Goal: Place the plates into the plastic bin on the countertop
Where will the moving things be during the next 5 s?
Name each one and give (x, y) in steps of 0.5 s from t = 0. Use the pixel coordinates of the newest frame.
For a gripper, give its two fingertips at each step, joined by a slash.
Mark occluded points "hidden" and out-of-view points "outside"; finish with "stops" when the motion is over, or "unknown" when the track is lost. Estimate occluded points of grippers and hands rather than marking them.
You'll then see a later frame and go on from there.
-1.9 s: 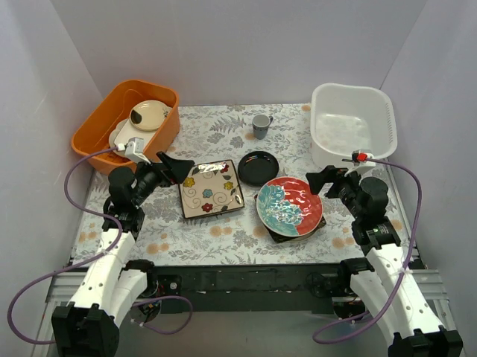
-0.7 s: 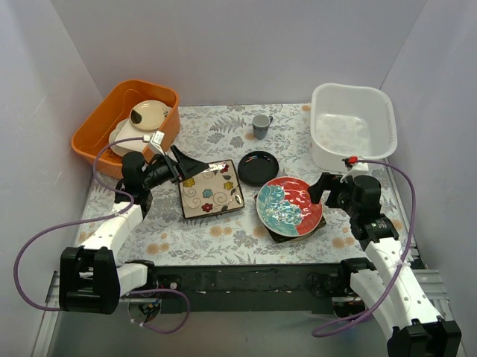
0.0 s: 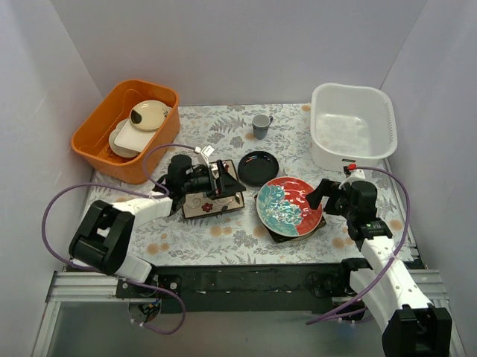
robot's left gripper: (235, 193)/(245, 188) (247, 197)/(257, 192) (258, 199)/(264, 197) (261, 201)/(262, 200) (261, 199)/(262, 199) (262, 198)/(263, 197) (259, 198)/(260, 197) (259, 196)/(260, 195) (264, 198)/(265, 197) (270, 198)/(270, 197) (271, 196)/(272, 196)
robot's right gripper: (307, 196)/(328, 199) (307, 199)/(323, 202) (310, 201)/(321, 204) (310, 201)/(320, 204) (308, 202)/(319, 204) (308, 201)/(324, 204) (309, 201)/(326, 205) (306, 206)/(321, 210) stops

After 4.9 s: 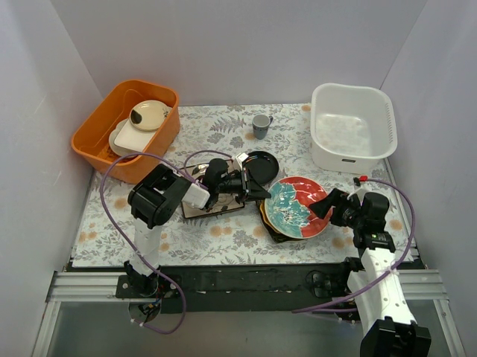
red and teal floral plate: (298, 208) (301, 200) (297, 198) (296, 197) (291, 203) (287, 208) (287, 209) (287, 206) (288, 198) (289, 185) (292, 167)
robot's left gripper: (271, 197)/(272, 196) (274, 188)/(275, 187) (273, 186)/(273, 185) (271, 182)/(272, 181) (268, 183)/(269, 182) (261, 182)/(276, 181) (253, 182)/(271, 182) (243, 181)/(262, 182) (223, 184)/(245, 183) (229, 185)/(250, 185) (237, 190)/(256, 192)
robot's right gripper: (309, 205)/(323, 210) (314, 200)/(327, 204) (310, 201)/(315, 202) (311, 201)/(311, 201) (309, 201)/(309, 202) (303, 207)/(303, 207) (304, 211)/(304, 211) (304, 209)/(304, 210) (303, 197)/(304, 198) (306, 186)/(306, 186) (310, 167)/(310, 167)

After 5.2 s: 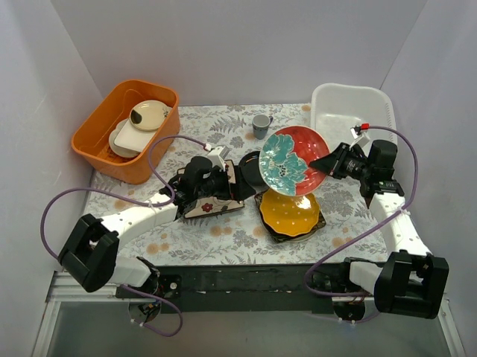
red and teal floral plate: (294, 161) (294, 151) (297, 141) (301, 132) (311, 122) (324, 113) (334, 111) (339, 112) (352, 111) (353, 114) (349, 123)
robot's left gripper: (236, 189)/(255, 191) (227, 193)/(247, 194) (228, 196)/(248, 197) (234, 194)/(254, 195) (228, 198)/(248, 199) (226, 199)/(246, 199) (227, 203)/(247, 203) (231, 201)/(251, 202) stops
robot's right gripper: (312, 162)/(312, 162) (311, 153)/(312, 153) (313, 142)/(313, 143) (316, 135)/(316, 135) (325, 129)/(326, 129) (337, 120)/(337, 121) (348, 120)/(348, 120) (351, 121)/(352, 122) (364, 120)/(364, 121) (365, 124)/(365, 124) (361, 131)/(362, 132)

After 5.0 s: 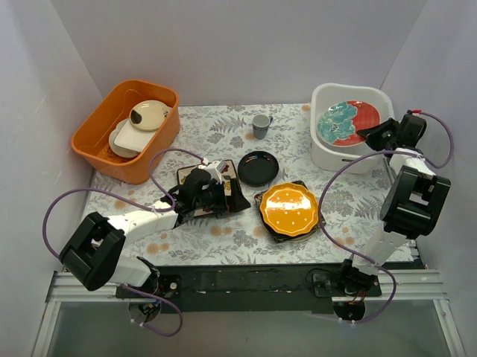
red and teal floral plate: (349, 123) (345, 129) (344, 134) (344, 134) (344, 135) stops
robot's left gripper: (231, 204)/(250, 205) (232, 205)/(251, 205) (232, 205)/(251, 206) (231, 205)/(250, 206) (230, 205)/(249, 206) (231, 204)/(250, 205) (233, 203)/(252, 204) (242, 200)/(260, 201) (250, 199)/(267, 201) (259, 199)/(274, 200) (263, 200)/(275, 202)
robot's right gripper: (361, 132)/(361, 133) (357, 135)/(357, 135) (354, 136)/(358, 140) (353, 131)/(363, 140) (356, 130)/(371, 140) (354, 114)/(372, 123) (345, 109)/(364, 117) (322, 123)/(339, 128) (306, 157)/(319, 159) (308, 172)/(321, 173) (311, 174)/(324, 176)

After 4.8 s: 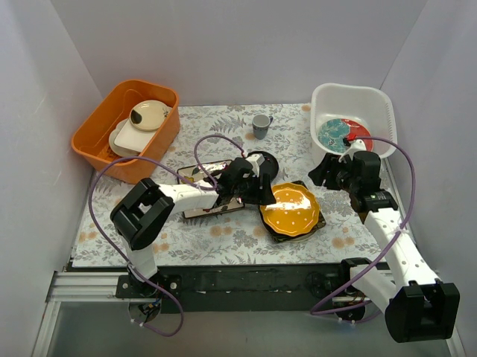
yellow dotted scalloped plate: (289, 210) (290, 211) (288, 213) (285, 215) (281, 211) (274, 202) (268, 201) (266, 200) (267, 198) stops
robot's left gripper: (262, 200)/(275, 201) (265, 202)/(270, 203) (265, 202)/(266, 203) (261, 202)/(263, 202) (258, 200)/(259, 200) (249, 189)/(251, 189) (242, 188)/(244, 188) (240, 189)/(242, 189) (242, 187)/(244, 187) stops
robot's right gripper: (310, 173)/(323, 174) (310, 176)/(323, 177) (306, 177)/(320, 179) (305, 177)/(318, 179) (302, 180)/(316, 182) (298, 184)/(310, 185) (290, 188)/(300, 189) (287, 191)/(295, 192) (286, 200)/(294, 202) (286, 200)/(289, 202) (285, 200)/(287, 201)

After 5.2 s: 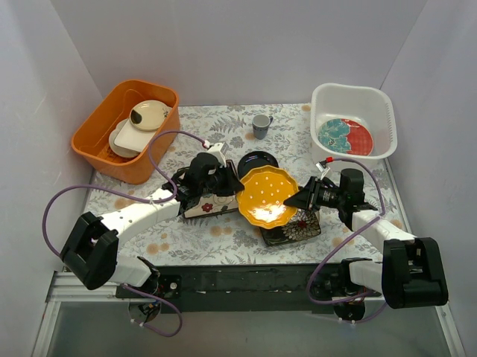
yellow dotted scalloped plate: (268, 197) (269, 201) (269, 205) (270, 201) (270, 187) (273, 174) (280, 158) (293, 141) (307, 124) (319, 117) (327, 115)
robot's left gripper: (241, 186)/(243, 186) (237, 179)/(255, 178) (239, 179)/(260, 178) (230, 173)/(252, 173) (218, 182)/(240, 180) (222, 187)/(244, 185) (223, 193)/(245, 191) (220, 194)/(242, 193) (219, 198)/(241, 196) (225, 200)/(246, 198) (228, 199)/(249, 198)
robot's right gripper: (285, 201)/(286, 202) (285, 203)/(287, 204) (287, 208)/(289, 209) (287, 203)/(289, 204) (287, 190)/(289, 191) (291, 179)/(293, 179) (295, 164)/(298, 165) (306, 149)/(309, 150) (321, 131)/(323, 133) (333, 125)/(336, 128) (342, 125)/(345, 127)

